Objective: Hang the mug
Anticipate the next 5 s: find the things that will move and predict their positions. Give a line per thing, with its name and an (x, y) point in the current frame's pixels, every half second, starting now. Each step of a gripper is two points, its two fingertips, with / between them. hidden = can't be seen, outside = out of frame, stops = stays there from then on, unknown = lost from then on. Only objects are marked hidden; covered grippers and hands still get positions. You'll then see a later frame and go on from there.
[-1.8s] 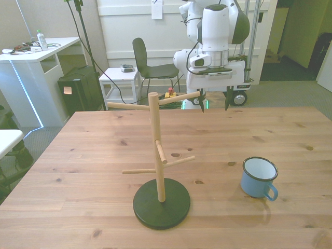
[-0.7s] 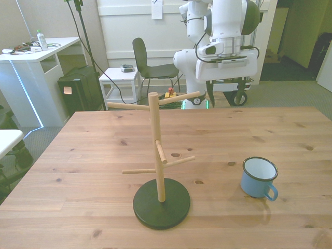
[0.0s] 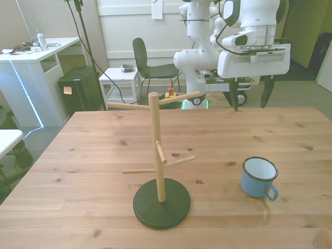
blue enamel mug: (258, 178) (258, 178) (258, 178) (258, 178) (258, 178) (258, 178) (258, 178) (258, 178) (257, 176) (252, 174) (238, 159)
robot gripper: (236, 111)/(262, 108) (248, 129)/(275, 127) (255, 145)/(283, 142) (260, 157)/(287, 155) (262, 164)/(289, 162) (264, 172)/(290, 169) (263, 175)/(290, 172) (267, 175)/(282, 174) (268, 176)/(275, 175) (263, 174)/(267, 173) (250, 158)/(254, 158)

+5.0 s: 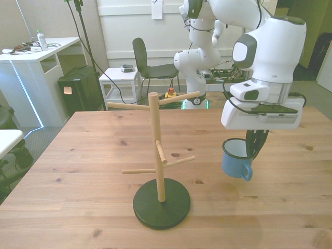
blue enamel mug: (238, 159) (232, 130) (222, 111) (212, 93) (213, 92) (207, 94) (200, 93) (193, 90) (191, 86) (193, 85) (187, 83)
robot gripper: (250, 158)/(254, 158) (245, 129)/(248, 130) (235, 109)/(239, 111) (225, 89)/(229, 92) (227, 88)/(231, 91) (221, 89)/(226, 93) (214, 89)/(219, 93) (207, 85)/(212, 90) (205, 82)/(211, 87) (207, 81)/(212, 85) (201, 79)/(207, 84)

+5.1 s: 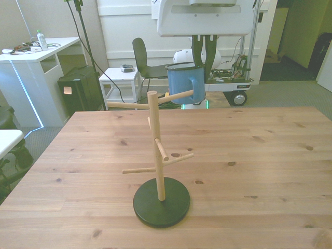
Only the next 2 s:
blue enamel mug: (186, 83) (180, 87) (174, 91) (177, 108) (181, 121)
robot gripper: (200, 79)/(205, 84) (194, 82)/(199, 86) (188, 85)/(193, 89) (182, 90)/(197, 91) (178, 93)/(200, 92)

